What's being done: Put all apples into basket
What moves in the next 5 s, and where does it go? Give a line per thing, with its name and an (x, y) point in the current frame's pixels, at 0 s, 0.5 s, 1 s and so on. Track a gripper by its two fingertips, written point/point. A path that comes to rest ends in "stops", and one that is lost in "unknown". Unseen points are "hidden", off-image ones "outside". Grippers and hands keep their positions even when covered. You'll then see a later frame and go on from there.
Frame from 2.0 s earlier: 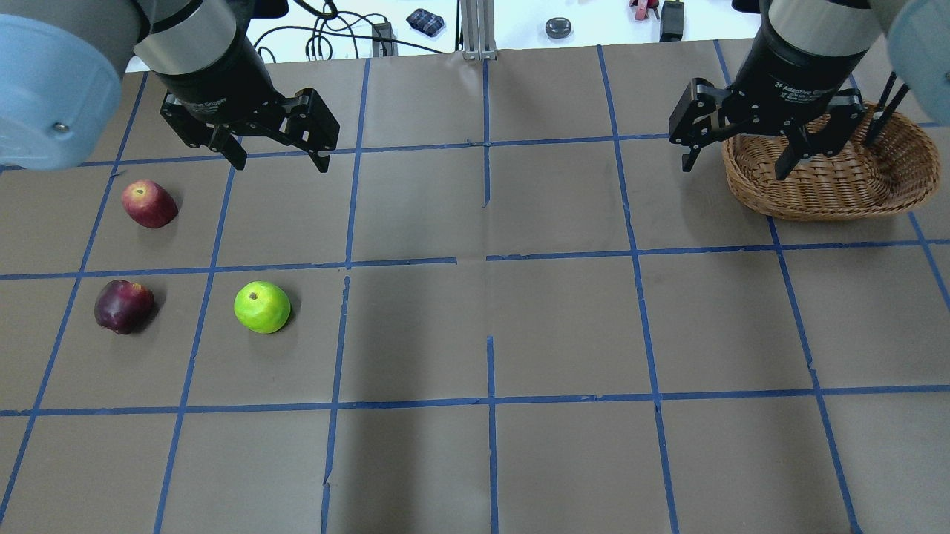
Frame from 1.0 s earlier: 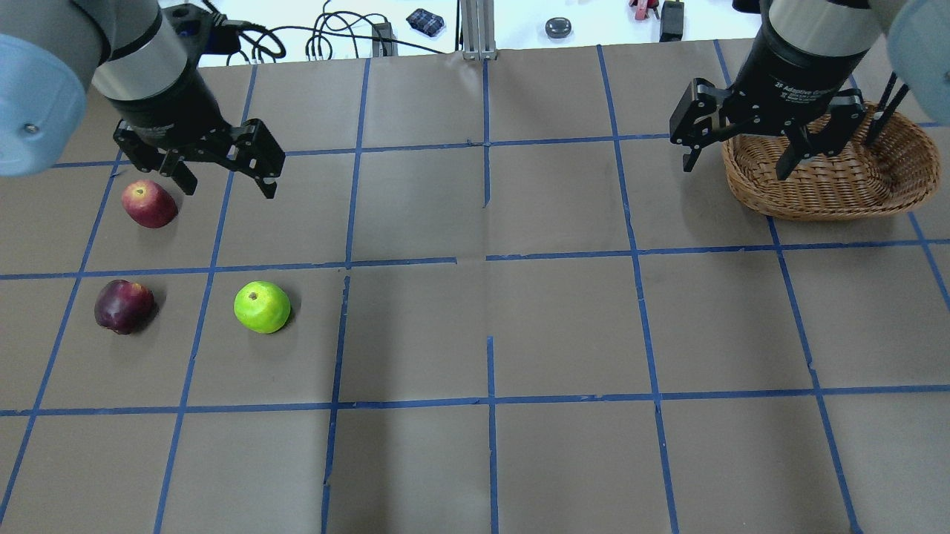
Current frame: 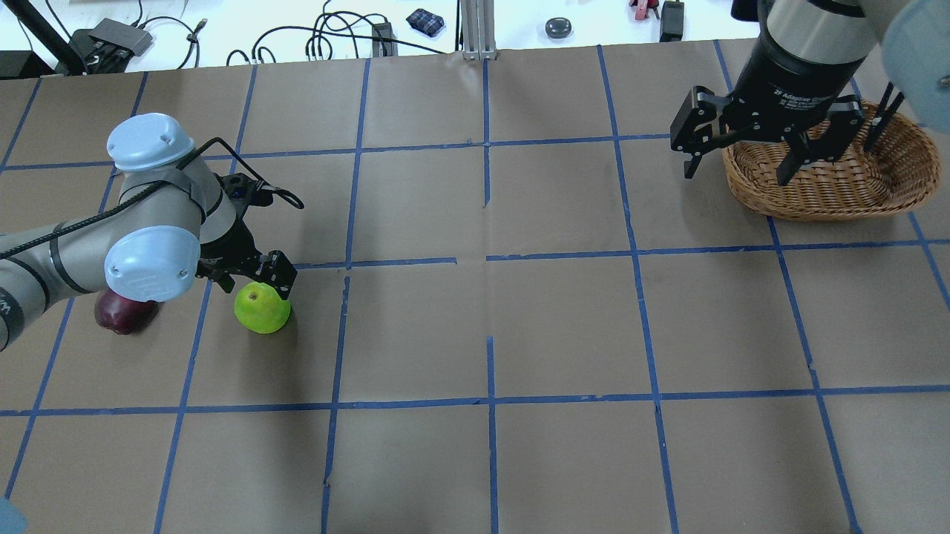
green apple: (263, 307) (263, 307) (287, 297) (371, 266) (463, 254) (479, 262) (487, 267) stops
robot's left gripper: (234, 288)/(285, 294) (240, 304)/(289, 310) (255, 299)/(298, 299) (355, 271)/(399, 255) (449, 267)/(490, 244) (456, 272)/(502, 245) (408, 244)/(459, 221) (265, 236)/(325, 232) (167, 259)/(219, 265) (124, 259)/(166, 281) (108, 281)/(147, 305)
robot's right gripper: (690, 172)/(775, 179) (690, 174)/(775, 181) (691, 173)/(776, 181) (693, 169)/(777, 177) (695, 172)/(774, 181) (675, 164)/(744, 174) (634, 168)/(701, 178) (548, 184)/(610, 196) (481, 219)/(535, 232) (473, 243)/(524, 254) (465, 252)/(515, 263)

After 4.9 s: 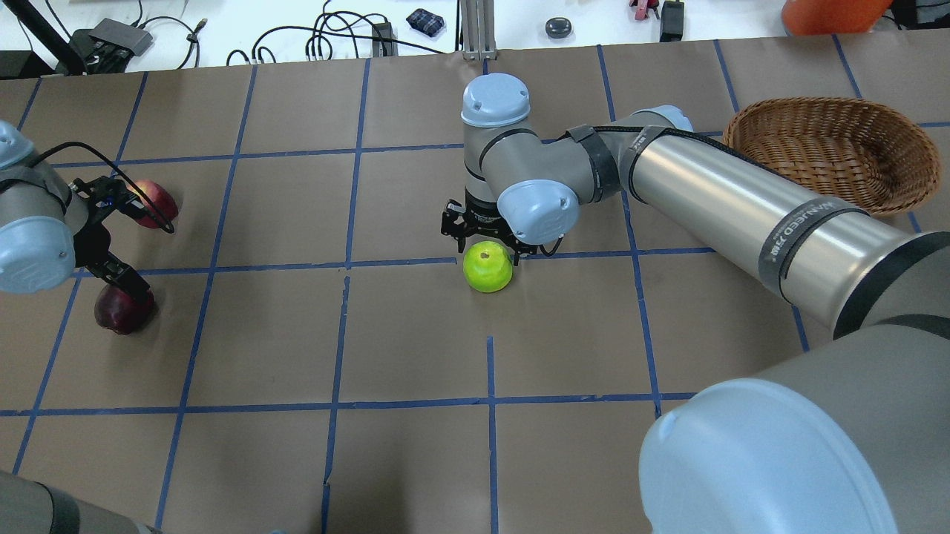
green apple: (487, 267) (486, 264) (502, 239) (613, 168) (776, 140) (884, 151) (888, 164) (888, 165) (888, 165) (888, 165) hidden
dark purple apple: (126, 307) (128, 308) (132, 306) (179, 267) (291, 245) (467, 253) (491, 259) stops
robot's left gripper: (105, 274)/(144, 298) (122, 294)/(159, 316) (133, 295)/(164, 309) (185, 254)/(222, 260) (312, 244)/(354, 238) (450, 260)/(487, 243) (463, 264)/(509, 241) (394, 219)/(446, 201) (240, 176)/(297, 174) (144, 156)/(195, 164) (121, 171)/(167, 183)
robot's right gripper: (466, 250)/(516, 262) (463, 257)/(512, 268) (483, 228)/(530, 239) (621, 145)/(675, 157) (802, 130)/(858, 132) (858, 148)/(911, 143) (862, 161)/(913, 156) (867, 151)/(927, 143) (786, 119)/(847, 107) (598, 144)/(656, 138) (496, 196)/(551, 186)

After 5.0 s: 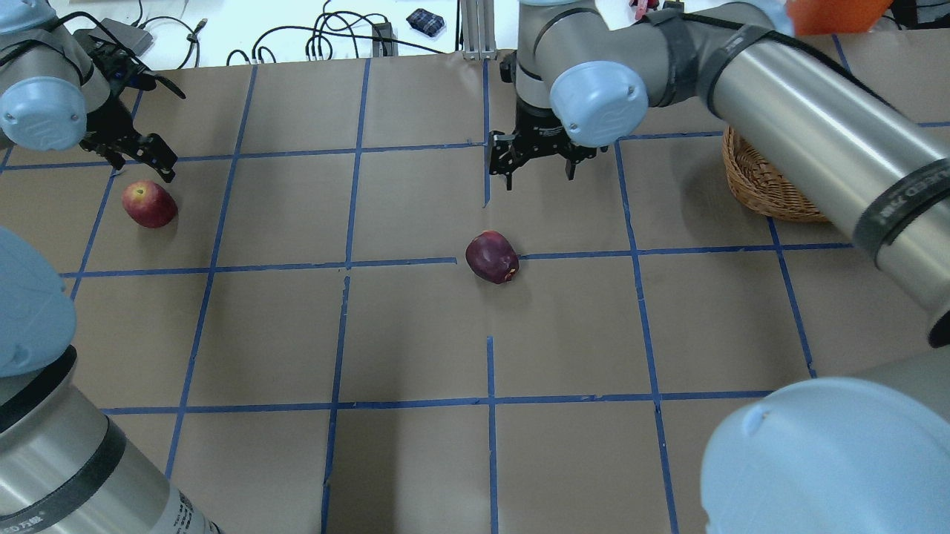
dark purple apple: (493, 257) (493, 257) (493, 256) (499, 248) (576, 207) (711, 138) (806, 139) (839, 153) stops
red apple: (150, 203) (150, 203) (152, 203) (161, 200) (214, 194) (305, 184) (416, 210) (474, 243) (479, 255) stops
robot's left gripper: (121, 172)/(167, 184) (128, 185)/(172, 199) (134, 195)/(175, 209) (134, 198)/(168, 208) (192, 193)/(231, 193) (281, 185)/(327, 181) (392, 207)/(437, 197) (458, 256)/(498, 242) (446, 247)/(496, 230) (385, 212)/(447, 199) (306, 195)/(382, 192)
robot's right gripper: (493, 199)/(548, 188) (467, 244)/(518, 230) (462, 264)/(512, 251) (465, 252)/(511, 240) (528, 194)/(568, 187) (678, 116)/(724, 115) (795, 119)/(838, 118) (817, 144)/(856, 143) (816, 144)/(857, 142) (790, 115)/(844, 111) (654, 121)/(712, 118)

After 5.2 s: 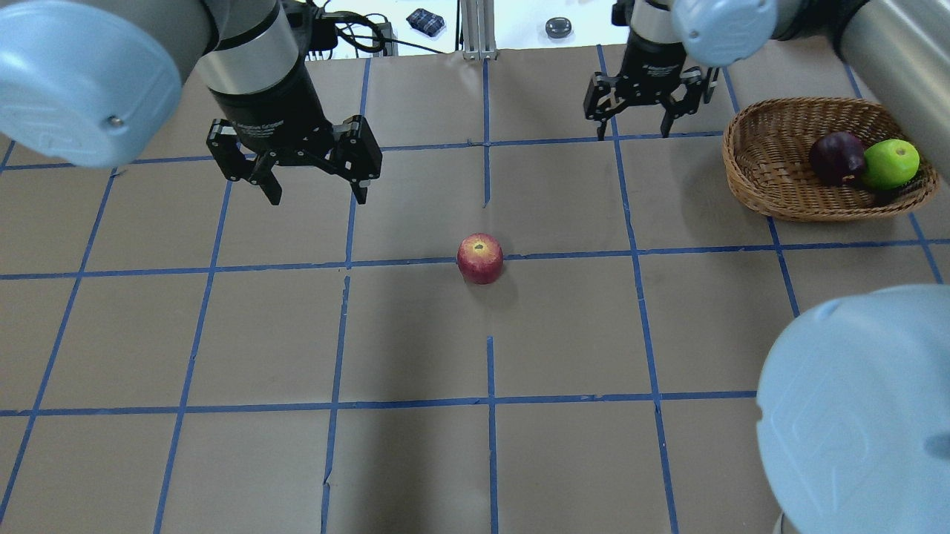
red apple: (479, 258) (479, 258) (479, 258) (481, 248) (484, 238) (502, 219) (652, 136) (744, 131) (780, 145) (787, 158) (790, 161)
robot's left gripper: (284, 199)/(361, 198) (259, 207)/(334, 207) (245, 198)/(320, 197) (237, 191)/(313, 189) stops
robot's right gripper: (604, 137)/(663, 135) (504, 195)/(560, 203) (461, 231)/(514, 241) (456, 253)/(507, 261) (459, 252)/(505, 262) (486, 203)/(527, 216) (625, 135)/(673, 144) (750, 137)/(798, 137) (759, 153)/(802, 151) (762, 163)/(803, 161) (768, 157)/(820, 155)

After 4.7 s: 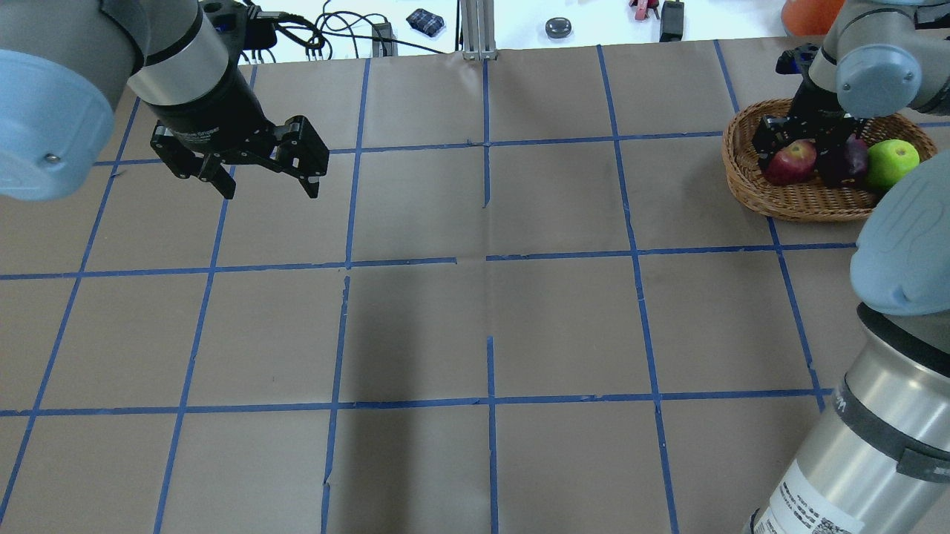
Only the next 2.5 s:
robot's right gripper: (767, 164)/(811, 161) (775, 147)/(830, 144) (773, 123)/(837, 117) (732, 122)/(809, 116) (689, 160)/(770, 156) (680, 197)/(762, 192)

